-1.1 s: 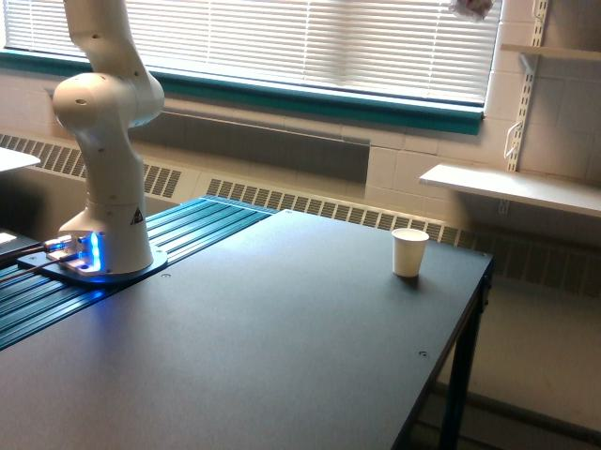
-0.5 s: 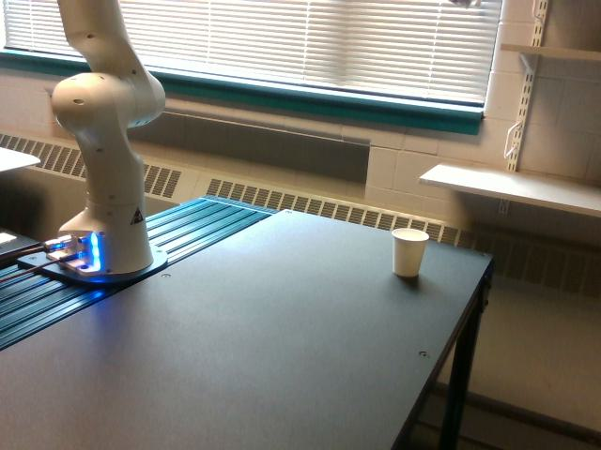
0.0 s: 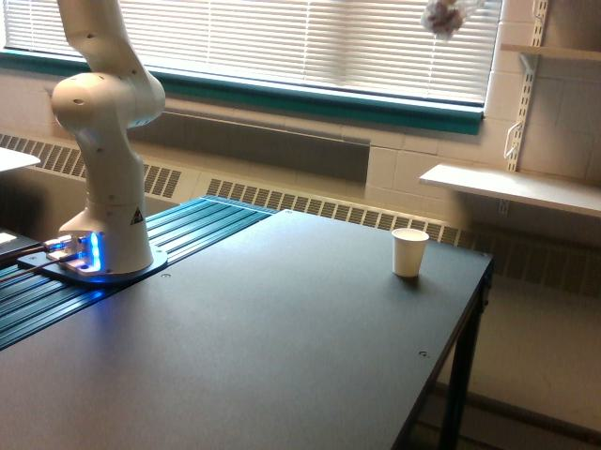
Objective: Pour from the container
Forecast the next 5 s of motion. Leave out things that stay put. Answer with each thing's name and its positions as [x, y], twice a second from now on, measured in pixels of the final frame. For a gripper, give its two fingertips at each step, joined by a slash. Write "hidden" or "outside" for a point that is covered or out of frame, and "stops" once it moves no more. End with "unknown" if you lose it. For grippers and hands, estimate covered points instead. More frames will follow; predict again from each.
clear plastic cup: [454, 6] [450, 62] [436, 112] [415, 139] [406, 168] [399, 178] [388, 186] [379, 190] [382, 193] [386, 201] [386, 203]
small colored beads: [442, 19] [432, 76] [416, 126] [397, 146] [388, 174] [381, 185] [372, 190] [363, 193] [365, 196] [369, 202] [370, 203]
gripper: outside [452, 70]/[452, 69] [434, 113]/[434, 112] [414, 139]/[414, 137] [405, 168]/[406, 166] [400, 177]/[400, 175] [389, 185]/[389, 183] [377, 190]/[378, 188] [382, 191]/[383, 188] [385, 199]/[386, 197] [388, 201]/[389, 199]

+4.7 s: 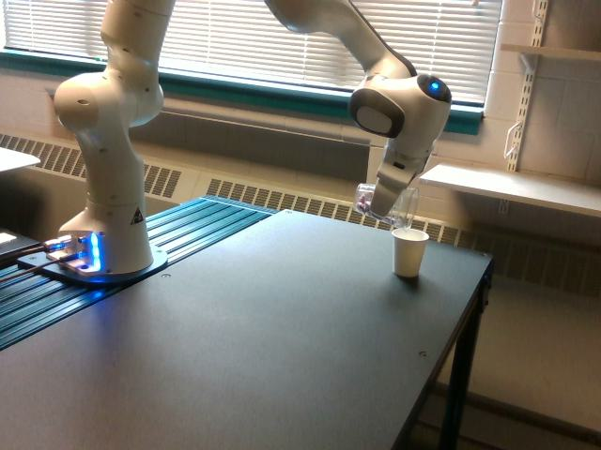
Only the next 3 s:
small colored beads: [370, 205] [369, 201] [369, 198] [381, 207] [389, 217] [396, 225] [397, 225]
gripper: [386, 203]/[387, 201] [387, 198]/[388, 196] [383, 197]/[385, 195] [389, 200]/[390, 198] [381, 203]/[383, 201] [380, 201]/[382, 199] [382, 191]/[383, 190]

